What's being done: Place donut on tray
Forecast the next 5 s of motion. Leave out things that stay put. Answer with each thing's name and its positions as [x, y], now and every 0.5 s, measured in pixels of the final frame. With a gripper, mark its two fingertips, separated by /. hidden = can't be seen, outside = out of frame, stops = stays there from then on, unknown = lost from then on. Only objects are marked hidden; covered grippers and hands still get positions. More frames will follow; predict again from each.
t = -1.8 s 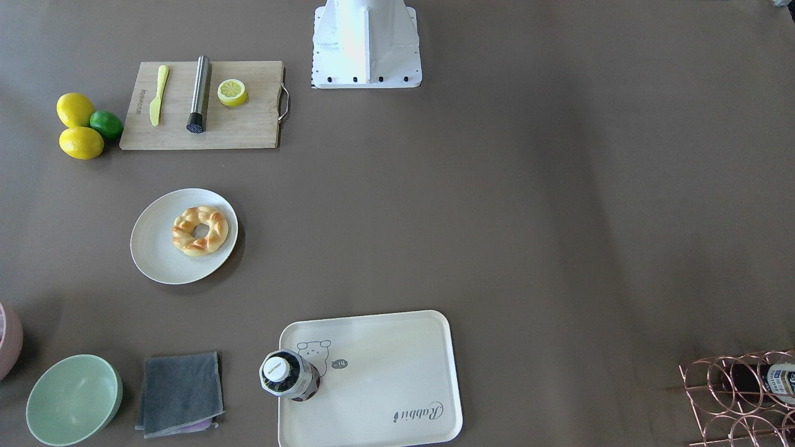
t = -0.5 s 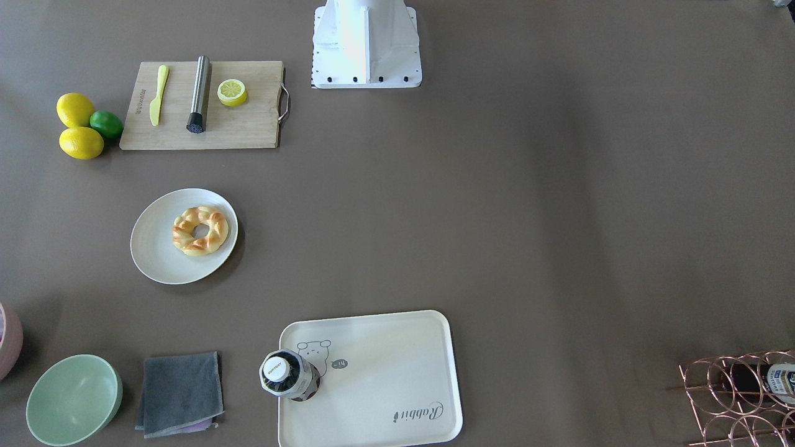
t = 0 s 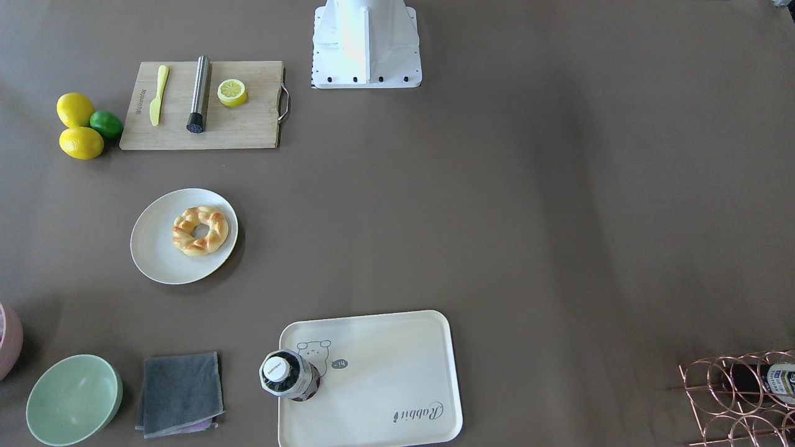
white round plate: [184, 236] [184, 236] [184, 236] [184, 236] [184, 236] [185, 234] [188, 231] [217, 231] [289, 233] [361, 233] [470, 178]
golden twisted donut: [200, 231] [200, 231] [200, 231] [200, 231] [200, 231] [201, 228] [203, 224] [232, 223] [303, 228] [376, 232] [487, 184]
robot's left gripper: outside outside outside outside outside outside outside outside outside outside/[776, 149] [761, 169]/[721, 154]
robot's right gripper: outside outside outside [64, 232]/[18, 237] [146, 228]/[108, 231] [160, 224]/[126, 226] [156, 225]/[133, 226] [153, 233]/[150, 233] [195, 242]/[193, 242] [313, 219]/[311, 218] [428, 152]/[426, 151]

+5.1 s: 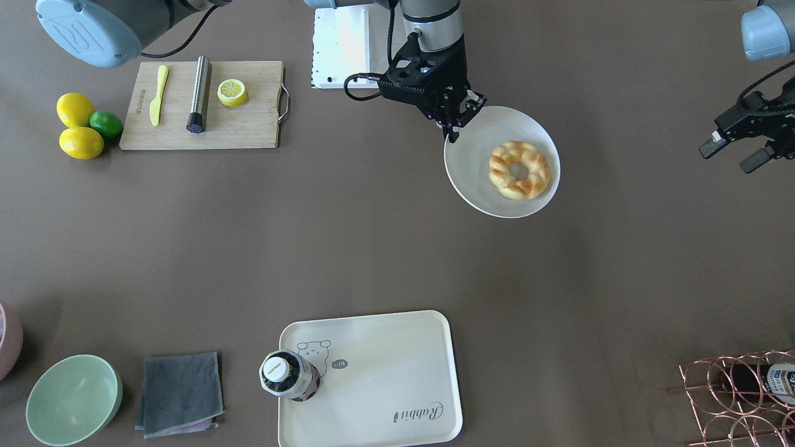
white round plate: [502, 161] [526, 159] [550, 157] [572, 155] [575, 155] [578, 154] [582, 152] [586, 147] [573, 181] [557, 222] [483, 306]
golden twisted donut: [519, 170] [543, 168] [566, 167] [588, 165] [591, 165] [594, 164] [595, 159] [592, 149] [579, 180] [563, 218] [489, 295]
robot's left gripper: [743, 169]/[704, 155] [703, 164]/[668, 149] [690, 158]/[659, 144] [639, 144]/[634, 142] [636, 145]/[628, 141] [634, 145]/[628, 142] [632, 145]/[631, 144] [634, 148]/[633, 148] [636, 168]/[634, 168] [605, 207]/[604, 207] [529, 269]/[528, 270]
robot's right gripper: [453, 140]/[451, 139] [504, 119]/[502, 118] [517, 129]/[515, 129] [523, 132]/[521, 132] [528, 131]/[526, 131] [529, 131]/[527, 130] [530, 129]/[527, 129] [547, 125]/[511, 122] [533, 122]/[481, 117] [452, 163]/[398, 153] [295, 239]/[237, 232]

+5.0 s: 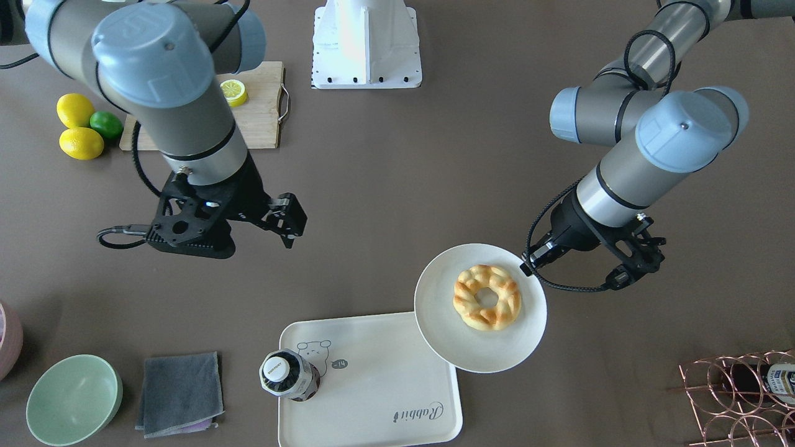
white round plate: [481, 308] [444, 349] [408, 390] [400, 392] [395, 389] stops
golden twisted donut: [487, 297] [449, 339] [412, 380] [403, 381] [399, 376] [394, 371] stops
robot's left gripper: [528, 271]/[527, 271] [491, 338]/[490, 339] [447, 354]/[445, 355] [435, 339]/[417, 349] [509, 284]/[467, 292] [676, 253]/[627, 251] outside/[779, 208] outside outside outside outside
robot's right gripper: [291, 241]/[233, 234] [128, 266]/[69, 263] [24, 257]/outside outside outside outside outside outside stops

